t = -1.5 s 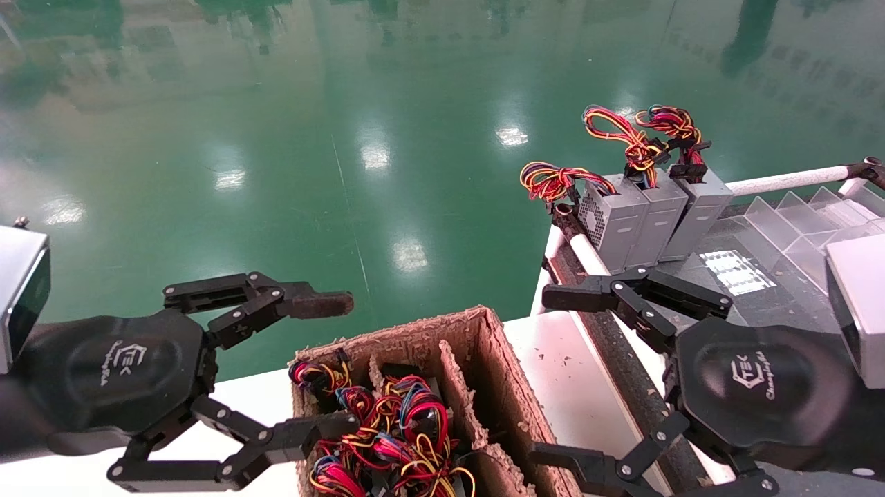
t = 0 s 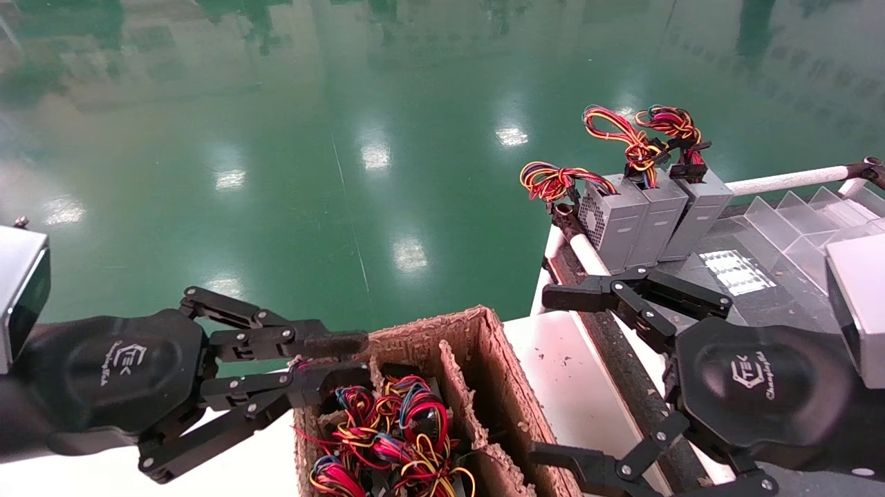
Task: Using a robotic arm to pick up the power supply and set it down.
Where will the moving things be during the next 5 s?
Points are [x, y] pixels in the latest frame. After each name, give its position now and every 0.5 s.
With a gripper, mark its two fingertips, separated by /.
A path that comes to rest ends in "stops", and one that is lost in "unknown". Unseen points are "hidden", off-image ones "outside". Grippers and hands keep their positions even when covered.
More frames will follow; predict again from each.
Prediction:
robot's left gripper: [368, 367]/[368, 350] [364, 390]/[364, 330] [348, 427]/[350, 304] [337, 444]/[342, 293] stops
robot's right gripper: [534, 450]/[541, 326] [537, 471]/[544, 354] outside/[501, 470] outside outside outside outside outside outside outside outside

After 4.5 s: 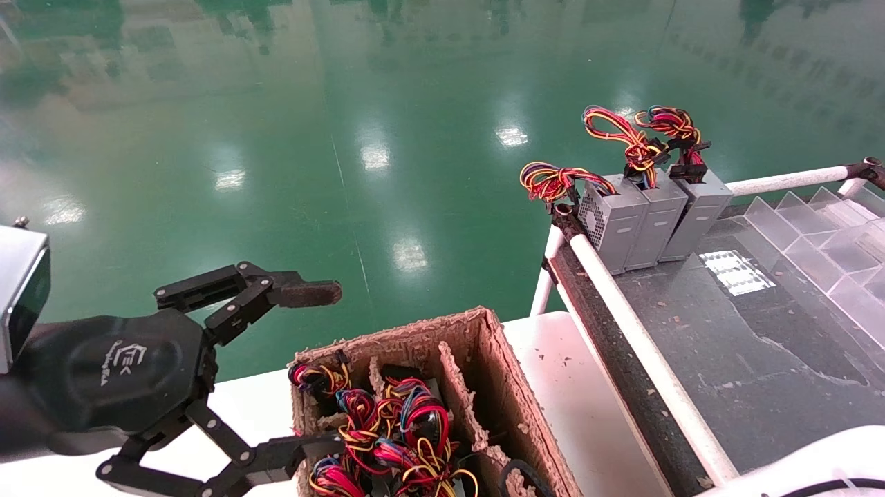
gray power supply with cables: hidden hidden hidden [376, 486] [468, 420] [624, 295] [737, 262] [718, 312] [674, 284] [651, 252] [642, 239]
robot's right gripper: outside outside outside outside [482, 370]/[483, 353] [665, 211]/[668, 202] [779, 206]/[783, 199] [728, 250]/[732, 245] [666, 221]/[670, 216] [644, 179]/[648, 176] [632, 173]/[636, 170]

